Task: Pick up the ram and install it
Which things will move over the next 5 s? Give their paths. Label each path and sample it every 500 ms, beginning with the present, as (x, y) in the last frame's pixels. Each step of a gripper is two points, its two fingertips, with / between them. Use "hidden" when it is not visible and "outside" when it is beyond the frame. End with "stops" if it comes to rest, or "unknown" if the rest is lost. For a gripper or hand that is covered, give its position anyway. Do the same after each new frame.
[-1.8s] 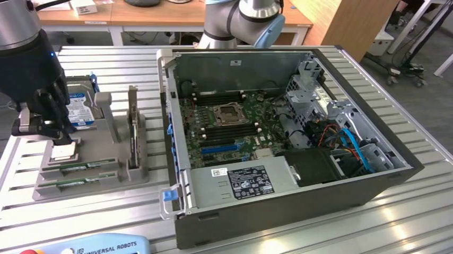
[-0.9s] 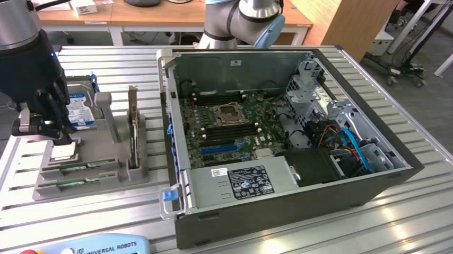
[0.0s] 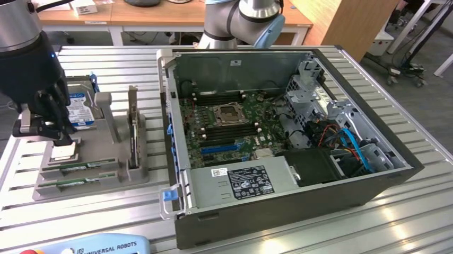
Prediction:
black robot gripper: (63, 144)/(68, 132) (64, 146)/(69, 134) (66, 148)/(70, 135) (67, 150)/(71, 137) (68, 152)/(73, 140) (69, 154)/(74, 141) (70, 156)/(75, 143) (71, 157)/(76, 145) (72, 159)/(77, 146) stops

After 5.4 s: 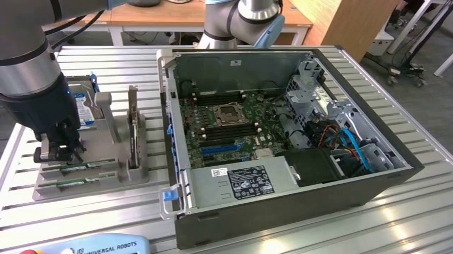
black robot gripper: (74, 163)/(79, 150) (75, 164)/(79, 152) (76, 166)/(79, 153) (76, 167)/(80, 154) (76, 167)/(80, 155) (77, 168)/(80, 155) (77, 169)/(81, 156) (77, 169)/(81, 157) (78, 170)/(81, 158) stops

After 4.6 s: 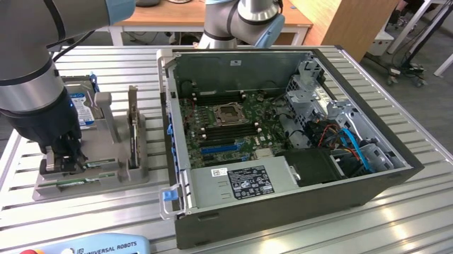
black robot gripper: (78, 171)/(81, 159) (78, 173)/(82, 161) (78, 174)/(82, 162) (78, 175)/(82, 163) (79, 177)/(83, 165) (80, 178)/(83, 166) (81, 180)/(84, 168) stops

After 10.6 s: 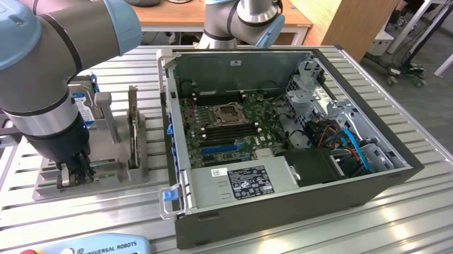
black robot gripper: (86, 181)/(86, 179) (86, 181)/(86, 179) (86, 181)/(86, 179) (86, 181)/(86, 179) (86, 181)/(86, 179) (85, 181)/(86, 178) (85, 180)/(85, 177) (84, 179)/(85, 177) (83, 178)/(84, 175) (82, 176)/(83, 173) (80, 174)/(82, 171)

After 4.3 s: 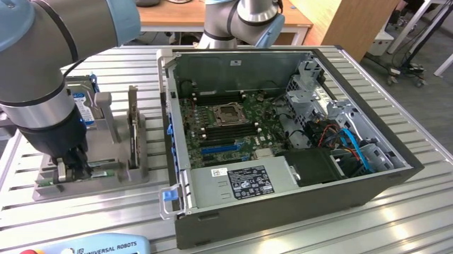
green RAM stick: (76, 179) (74, 177) (72, 174) (69, 170) (66, 166) (63, 162) (60, 157) (56, 153) (52, 147) (48, 141) (42, 133)
black robot gripper: (83, 177)/(84, 174) (81, 175)/(82, 172) (79, 172)/(80, 169) (77, 168)/(78, 165) (74, 165)/(76, 162) (72, 160)/(73, 158) (69, 156)/(70, 153) (66, 151)/(67, 148) (62, 145)/(64, 142) (59, 139)/(60, 136) (54, 131)/(56, 128)

